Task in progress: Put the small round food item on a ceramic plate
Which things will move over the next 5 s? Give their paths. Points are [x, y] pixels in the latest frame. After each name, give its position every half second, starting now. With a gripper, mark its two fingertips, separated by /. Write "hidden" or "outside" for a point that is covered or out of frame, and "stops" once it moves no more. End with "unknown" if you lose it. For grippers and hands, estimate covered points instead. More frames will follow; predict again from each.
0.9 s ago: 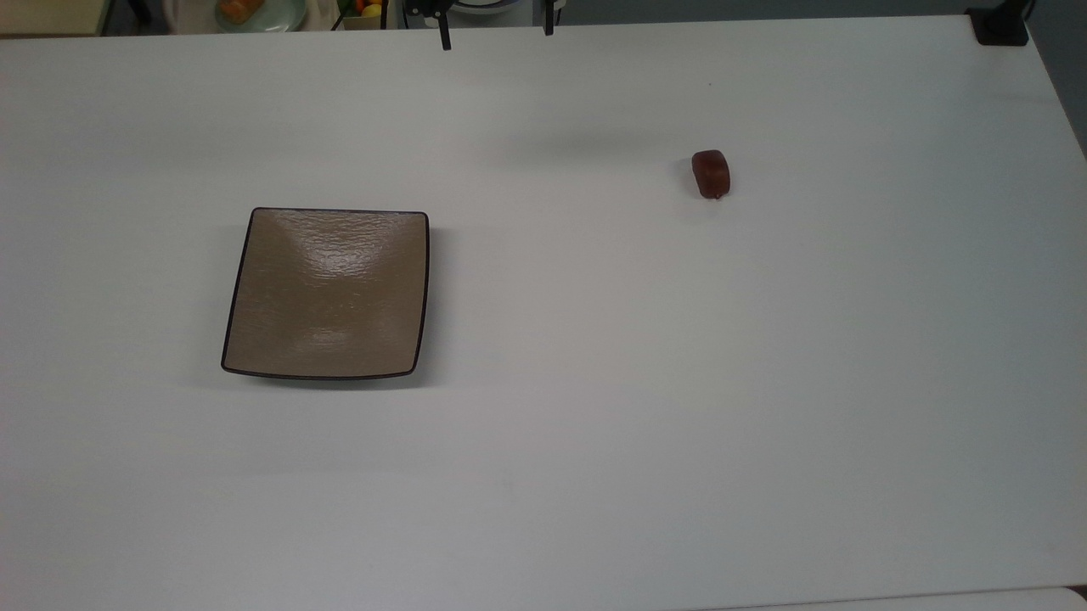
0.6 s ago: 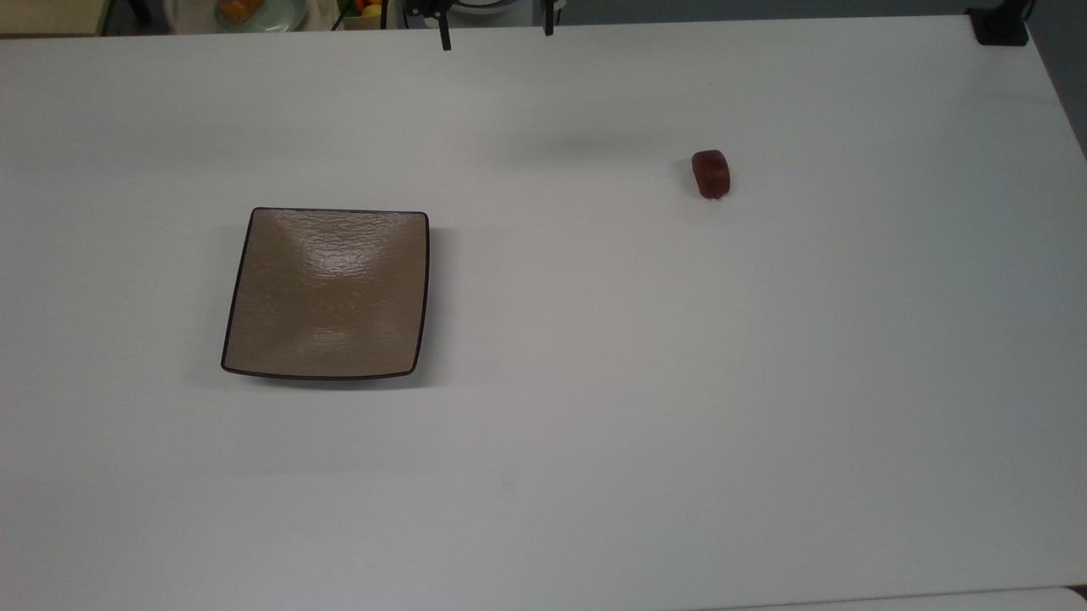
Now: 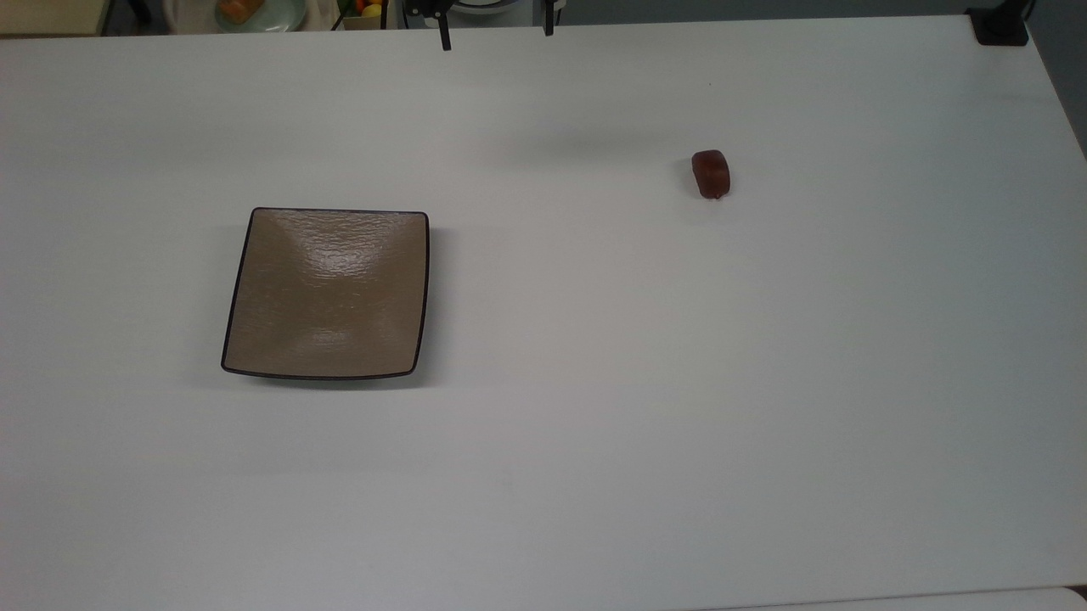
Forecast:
small reddish-brown food item: [712, 173] [712, 173] [712, 173] [712, 173] [712, 173] [712, 173] [712, 173] [712, 173] [712, 173] [713, 176] [686, 161]
gripper: [451, 42]/[543, 29] [457, 42]/[549, 30] [522, 38]/[611, 24] [638, 9]/outside [686, 37]/[764, 22] [708, 99]/[778, 80] [701, 140]/[768, 121] [693, 170]/[756, 151] [685, 189]/[739, 171] [697, 190]/[722, 182] [675, 175]/[702, 168]

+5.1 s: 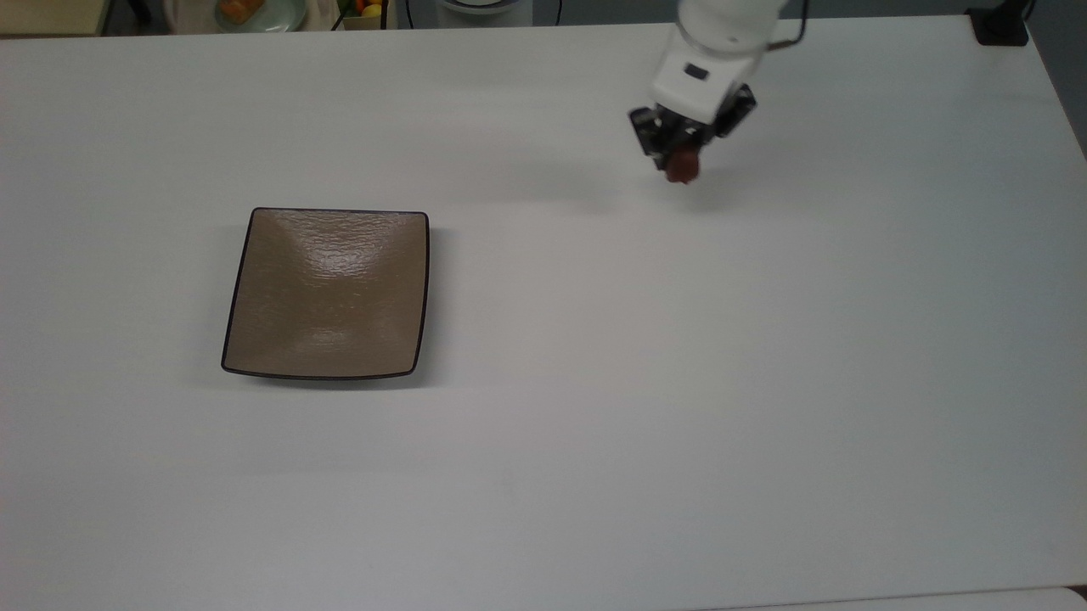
small reddish-brown food item: [681, 158] [576, 123] [483, 134] [403, 187] [359, 252] [342, 301] [336, 309] stops
gripper: [660, 167]/[688, 161] [553, 126]/[586, 121] [460, 135]/[495, 129] [385, 188]/[422, 185] [335, 272]/[372, 269] [319, 312]/[359, 309] [279, 305]/[359, 300] [301, 162]/[393, 158] [385, 7]/[479, 2] [449, 45]/[540, 39] [443, 57]/[533, 48]

